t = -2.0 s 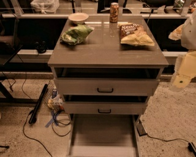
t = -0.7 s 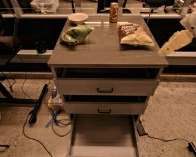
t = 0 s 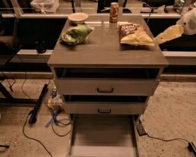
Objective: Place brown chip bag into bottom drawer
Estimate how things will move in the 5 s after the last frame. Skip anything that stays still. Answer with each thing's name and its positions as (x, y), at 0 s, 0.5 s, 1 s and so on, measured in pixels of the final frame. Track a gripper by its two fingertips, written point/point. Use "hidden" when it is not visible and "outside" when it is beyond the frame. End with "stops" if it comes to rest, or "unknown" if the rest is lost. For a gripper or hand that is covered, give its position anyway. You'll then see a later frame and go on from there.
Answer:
brown chip bag: (135, 35) (135, 35) (135, 35) (135, 35) (135, 35) (135, 35) (135, 36) (134, 36) (133, 35) (129, 33) (131, 31)
robot gripper: (155, 43)/(153, 40) (146, 36)/(145, 33) (134, 26)/(134, 24) (123, 24)/(123, 21) (117, 25)/(117, 22) (114, 28)/(115, 24) (113, 32)/(117, 28) (119, 37)/(125, 32) (124, 37)/(129, 34) (126, 33)/(130, 30) (134, 29)/(137, 26)

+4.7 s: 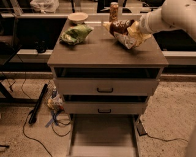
brown chip bag: (129, 33) (132, 30) (131, 32) (126, 42) (121, 50) (116, 56) (105, 73) (92, 92) (84, 104) (81, 113) (79, 121)
robot gripper: (128, 31)/(132, 28) (136, 28)/(140, 25) (138, 30)/(141, 27) (135, 40)/(138, 36) (130, 47)/(133, 43) (125, 54)/(128, 50) (114, 70)/(117, 65) (101, 88)/(105, 82) (92, 99)/(95, 93) (88, 108)/(91, 103) (84, 118)/(86, 113)

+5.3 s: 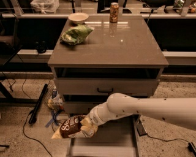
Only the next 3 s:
brown chip bag: (77, 127) (83, 128) (90, 129) (94, 129) (95, 128) (96, 132) (99, 139)
robot gripper: (81, 124)/(83, 120) (87, 125)/(89, 121) (93, 127)/(95, 123) (97, 128)/(99, 124) (98, 127)/(99, 124) (96, 127)/(97, 124) (91, 129)/(94, 125)

